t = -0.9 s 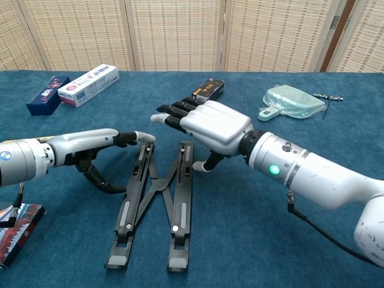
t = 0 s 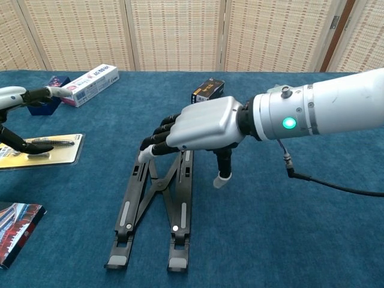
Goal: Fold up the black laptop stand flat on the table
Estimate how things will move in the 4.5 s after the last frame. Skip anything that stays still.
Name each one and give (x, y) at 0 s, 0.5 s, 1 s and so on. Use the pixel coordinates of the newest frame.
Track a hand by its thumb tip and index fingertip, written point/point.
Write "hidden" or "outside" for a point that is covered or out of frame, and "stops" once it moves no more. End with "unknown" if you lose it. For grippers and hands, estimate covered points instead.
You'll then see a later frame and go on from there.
black folding laptop stand: (157, 202) (157, 202) (155, 202) (152, 200) (144, 195) (144, 188) (150, 189) (154, 191) stops
left robot hand: (53, 148)/(71, 94) (43, 148)/(60, 94) (39, 149)/(55, 96) (37, 148)/(52, 95) (38, 151)/(55, 97) (41, 153)/(59, 99) (43, 153)/(60, 99) (36, 143)/(53, 87) outside outside
right robot hand: (217, 185)/(140, 160) (205, 202)/(128, 185) (193, 206)/(115, 196) (187, 208)/(108, 201) (169, 201)/(104, 195) (162, 193)/(103, 186) (171, 192)/(107, 179) (194, 165)/(131, 138) (282, 108)/(239, 60) outside

